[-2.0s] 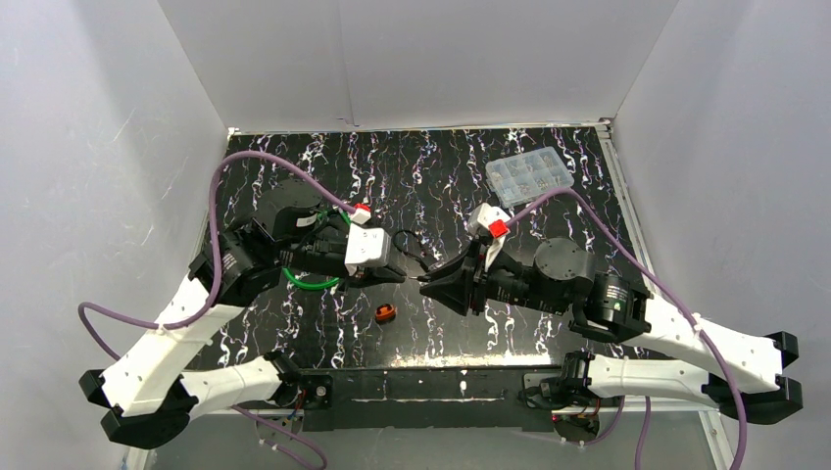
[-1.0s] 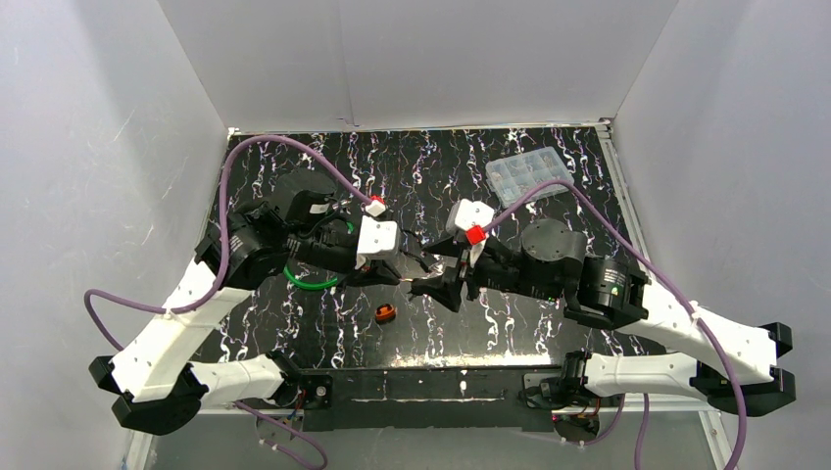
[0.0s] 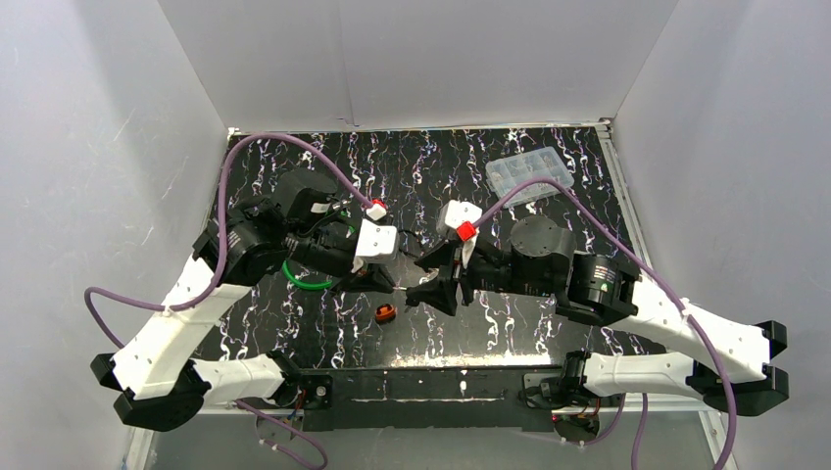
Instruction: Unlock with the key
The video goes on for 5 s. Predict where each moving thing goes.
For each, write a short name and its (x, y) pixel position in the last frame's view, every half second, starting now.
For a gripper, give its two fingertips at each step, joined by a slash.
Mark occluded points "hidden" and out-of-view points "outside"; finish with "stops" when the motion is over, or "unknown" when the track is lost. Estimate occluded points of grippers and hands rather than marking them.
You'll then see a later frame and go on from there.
orange padlock: (384, 314) (384, 314) (384, 314) (384, 314) (384, 314) hidden hidden hidden (410, 210) (412, 228) (421, 248)
black-headed keys on a ring: (406, 293) (408, 295) (407, 293) (412, 293) (426, 295) (449, 300) (473, 305) (476, 295) (473, 281) (464, 276) (472, 281)
robot's left gripper: (394, 288)/(394, 290) (392, 290)/(392, 292) (393, 288)/(393, 290) (394, 280)/(392, 293) (386, 249)/(389, 300) (381, 280)/(387, 317) (384, 292)/(390, 324) (386, 302)/(387, 303) (405, 227)/(406, 229) (403, 204)/(402, 206) (414, 228)/(413, 229)
robot's right gripper: (407, 292)/(414, 264) (408, 292)/(415, 267) (400, 291)/(402, 283) (402, 288)/(402, 288) (426, 297)/(426, 297) (462, 298)/(462, 298) (472, 297)/(472, 297) (471, 297)/(471, 297) (472, 286)/(472, 286) (459, 259)/(459, 259) (459, 270)/(459, 270)

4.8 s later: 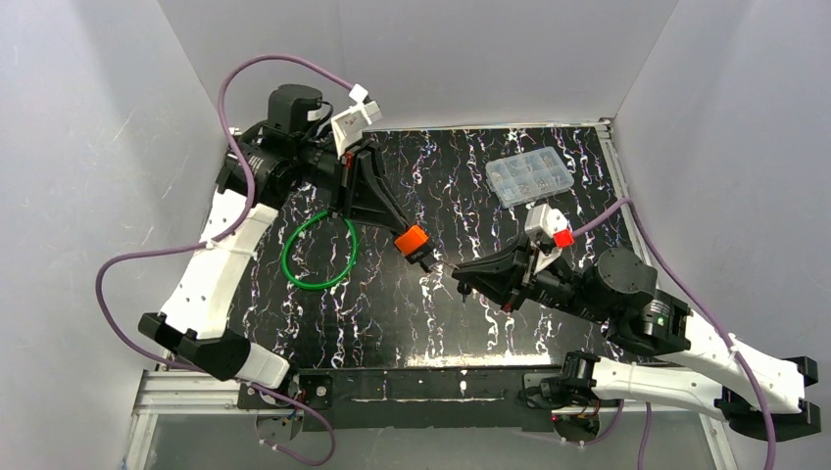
orange padlock: (413, 241) (427, 252) (417, 241) (415, 235) (413, 227) (409, 214) stops
black-headed keys on a ring: (457, 275) (483, 287) (461, 286) (446, 281) (438, 273) (439, 267) (439, 257) stops
robot's left gripper: (407, 224)/(406, 226) (430, 245)/(430, 244) (416, 228)/(416, 227) (414, 224)/(413, 224) (412, 222)/(412, 221) (405, 196)/(405, 194) (403, 208)/(403, 207) stops
robot's right gripper: (453, 268)/(453, 268) (483, 276)/(483, 276) (458, 277)/(458, 277) (442, 275)/(442, 275) (436, 263)/(436, 263) (440, 257)/(440, 257) (434, 246)/(434, 246) stops

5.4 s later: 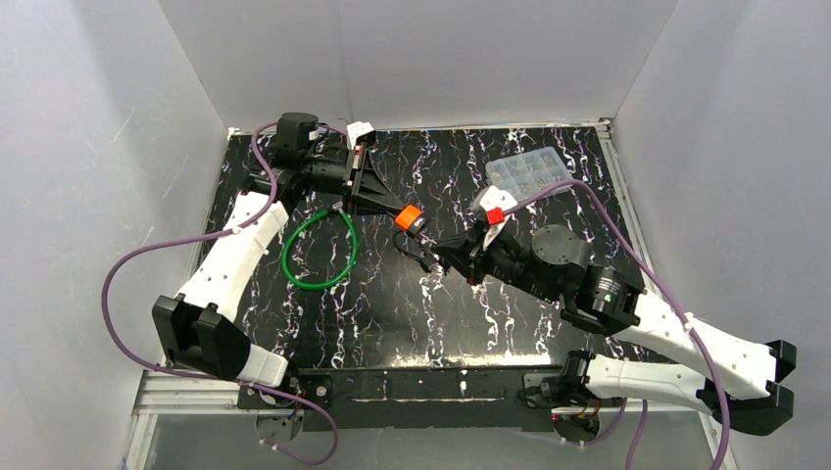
black-headed keys on a ring: (436, 254) (436, 252) (435, 249) (437, 244) (437, 242) (441, 245) (445, 254) (445, 265) (439, 271) (441, 263) (440, 256)
robot's right gripper: (434, 243)/(434, 243) (433, 242)/(433, 242) (432, 239)/(432, 239) (434, 234)/(434, 234) (433, 234)/(433, 234) (437, 232)/(437, 232) (445, 246)/(445, 246) (442, 257)/(442, 257) (436, 261)/(436, 261) (438, 249)/(438, 249) (437, 244)/(437, 244)

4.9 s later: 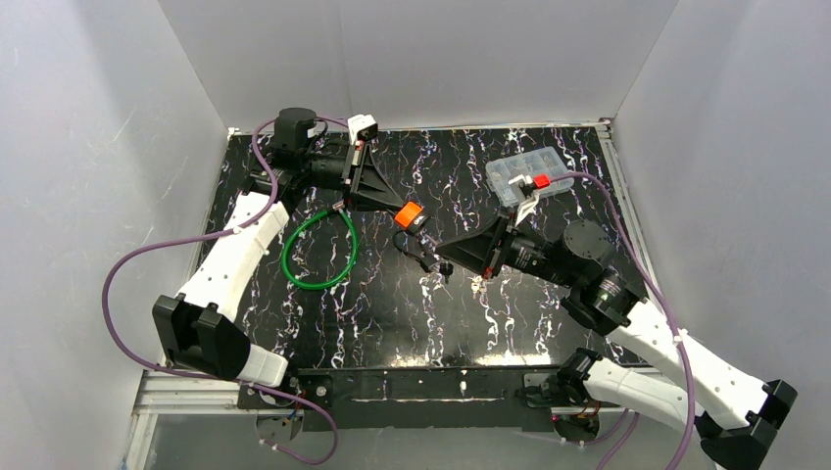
black-headed keys on a ring: (440, 257) (438, 252) (435, 247) (433, 244) (431, 242) (432, 240) (432, 238) (430, 238) (427, 244) (428, 250) (434, 243)
robot's right gripper: (437, 245)/(437, 245) (434, 240)/(434, 240) (432, 236)/(432, 236) (428, 235)/(428, 235) (426, 232)/(426, 232) (429, 229)/(429, 229) (427, 227)/(427, 227) (425, 226)/(425, 226) (422, 231)/(422, 231) (422, 237)/(422, 237) (429, 230)/(429, 230)

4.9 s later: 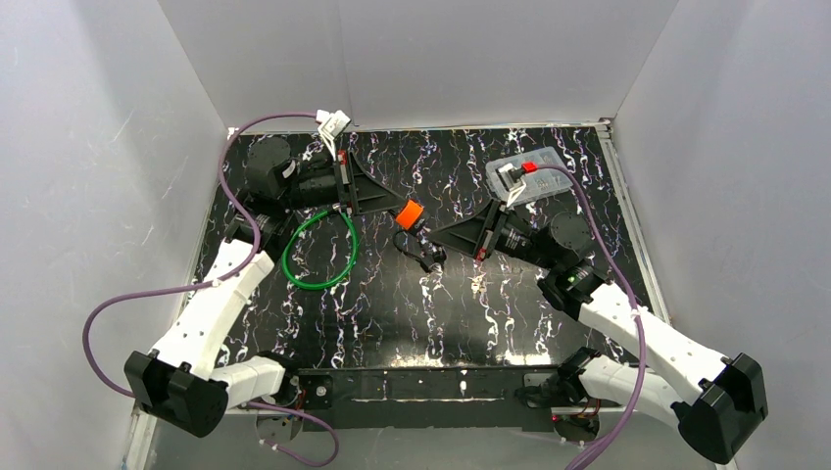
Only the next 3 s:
robot's right gripper: (429, 231)/(429, 231) (429, 226)/(429, 226) (430, 228)/(427, 220) (443, 228)/(447, 219) (443, 234)/(445, 228) (446, 235)/(447, 230) (450, 240)/(456, 234)

